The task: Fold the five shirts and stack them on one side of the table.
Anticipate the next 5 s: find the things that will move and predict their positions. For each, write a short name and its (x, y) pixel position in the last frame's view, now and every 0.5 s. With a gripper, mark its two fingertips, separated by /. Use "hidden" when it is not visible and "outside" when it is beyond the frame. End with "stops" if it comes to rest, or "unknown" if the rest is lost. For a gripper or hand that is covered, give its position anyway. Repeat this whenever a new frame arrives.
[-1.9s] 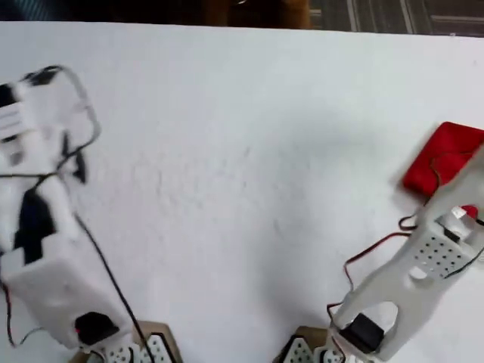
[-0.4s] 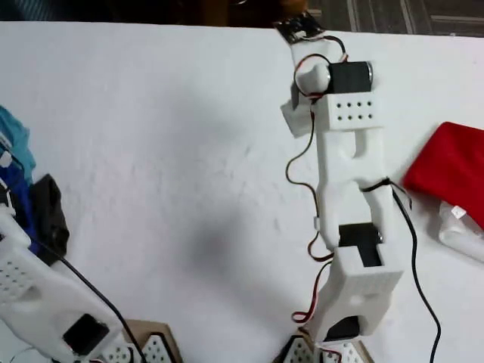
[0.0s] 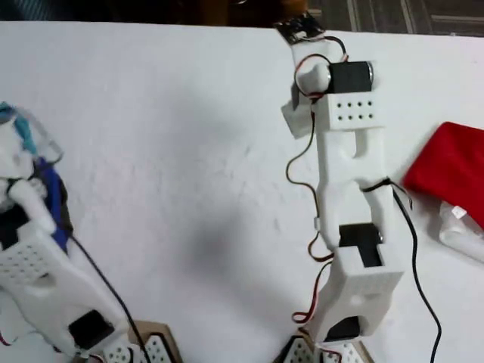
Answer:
blue shirt: (36, 200) (132, 147) (166, 175) (165, 182) (164, 189) (163, 192) (162, 193) (162, 193) (162, 193) (171, 190) (205, 184)
teal shirt: (12, 144) (21, 148) stops
left gripper: (34, 178)/(28, 181) (144, 147)/(135, 147) (168, 178)/(151, 175) (109, 203)/(95, 203) (50, 228)/(39, 231) (29, 248)/(19, 251) stops
right gripper: (299, 130)/(308, 129) (350, 126)/(359, 126) (384, 130)/(393, 132) (309, 156)/(318, 154) (233, 181)/(242, 176) (189, 225)/(204, 212) (194, 202)/(209, 189) (206, 197)/(223, 187) (195, 226)/(210, 211) (208, 202)/(215, 197) (250, 169)/(257, 165)

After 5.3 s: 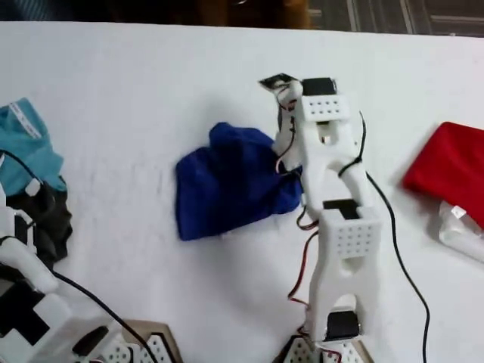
blue shirt: (237, 180) (249, 179) (247, 180) (247, 181) (247, 181) (258, 172) (256, 169) (245, 172) (244, 172) (244, 172) (248, 163)
left gripper: (30, 250)/(20, 253) (130, 193)/(107, 190) (180, 181)/(158, 175) (198, 174)/(181, 169) (208, 171)/(199, 168) (196, 162)/(190, 161) (171, 158)/(165, 158) (147, 158)/(141, 158) (145, 158)/(139, 158) (145, 158)/(139, 158) (139, 158)/(133, 158)
right gripper: (287, 167)/(293, 164) (300, 165)/(307, 162) (296, 168)/(303, 166) (295, 169)/(302, 167) (295, 169)/(302, 167) (313, 158)/(320, 156) (323, 153)/(335, 149) (310, 152)/(327, 146) (269, 147)/(284, 140) (270, 137)/(280, 132) (300, 118)/(307, 116)

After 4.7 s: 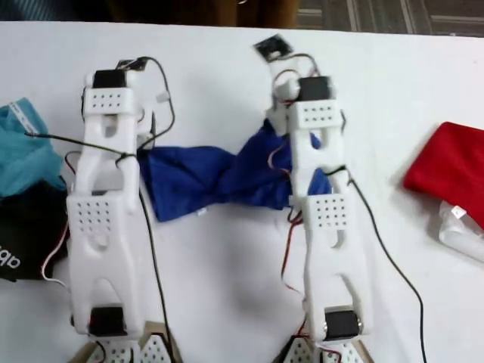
blue shirt: (245, 172) (250, 158) (249, 174) (248, 196) (252, 202) (254, 203) (255, 204) (257, 205) (259, 204) stops
left gripper: (145, 158)/(139, 158) (134, 157)/(128, 157) (130, 162)/(124, 162) (131, 173)/(125, 173) (133, 183)/(127, 183) (134, 185)/(128, 185) stops
right gripper: (277, 131)/(284, 128) (315, 110)/(323, 108) (320, 161)/(328, 160) (309, 227)/(322, 225) (303, 234)/(322, 231) (300, 205)/(315, 202) (297, 176)/(309, 173) (304, 161)/(313, 159) (325, 169)/(334, 168) (347, 176)/(355, 177) (352, 179)/(364, 181)

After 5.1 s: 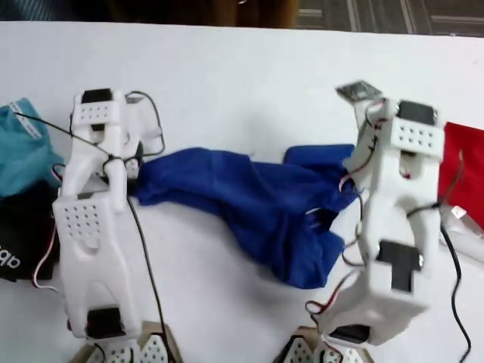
blue shirt: (262, 206) (262, 206) (262, 205) (262, 205) (262, 204) (262, 200) stops
left gripper: (135, 188)/(129, 188) (135, 188)/(129, 188) (135, 188)/(129, 188) (135, 188)/(129, 188) (135, 188)/(129, 188) (134, 179)/(127, 179) (131, 164)/(119, 164) (130, 160)/(108, 162) (132, 162)/(104, 163) (151, 185)/(125, 179) (151, 190)/(130, 185)
right gripper: (352, 179)/(365, 181) (338, 158)/(355, 161) (345, 156)/(361, 159) (345, 154)/(360, 158) (337, 155)/(347, 157) (344, 123)/(352, 124) (361, 99)/(370, 101) (358, 104)/(369, 105) stops

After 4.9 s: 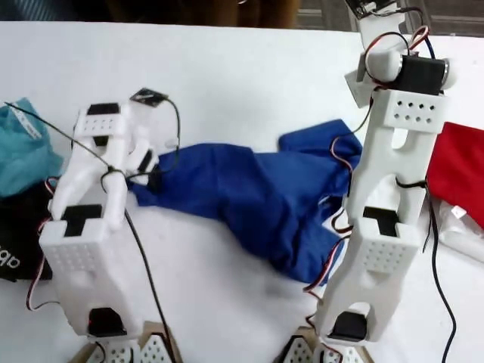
blue shirt: (264, 197) (264, 197) (263, 198) (262, 201) (261, 203) (260, 203) (260, 203) (266, 198) (272, 188) (280, 163) (275, 142)
left gripper: (154, 191)/(130, 185) (137, 185)/(129, 183) (138, 193)/(131, 191) (141, 209)/(134, 206) (141, 209)/(134, 206) (141, 209)/(134, 206) (141, 209)/(135, 206) (144, 195)/(138, 193) (145, 179)/(138, 177) (129, 154)/(122, 153) (98, 133)/(90, 134)
right gripper: (357, 104)/(368, 105) (357, 104)/(368, 105) (341, 124)/(355, 125) (324, 160)/(336, 159) (322, 157)/(340, 156) (326, 157)/(345, 157) (339, 162)/(352, 163) (348, 140)/(358, 141) (362, 117)/(369, 118) (389, 96)/(397, 99) (416, 97)/(425, 100)

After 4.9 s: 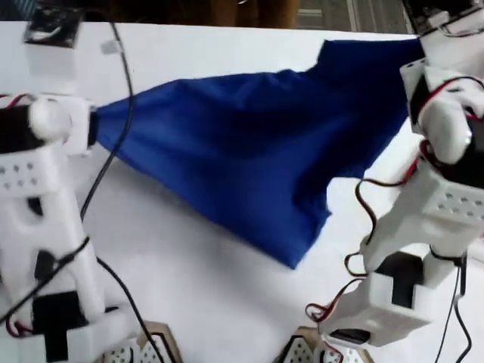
blue shirt: (272, 141) (285, 150) (291, 166) (290, 172) (290, 172) (290, 172) (294, 172) (293, 173) stops
left gripper: (96, 130)/(88, 131) (104, 146)/(95, 147) (146, 175)/(134, 174) (163, 176)/(140, 178) (158, 181)/(139, 175) (174, 178)/(160, 174) (192, 171)/(182, 168) (186, 166)/(173, 163) (175, 162)/(157, 157) (185, 165)/(172, 160) (204, 160)/(197, 158)
right gripper: (414, 95)/(422, 97) (427, 108)/(436, 110) (412, 120)/(421, 122) (404, 135)/(412, 137) (403, 136)/(411, 138) (403, 136)/(411, 138) (403, 136)/(411, 138) (396, 134)/(404, 136) (387, 132)/(396, 134) stops

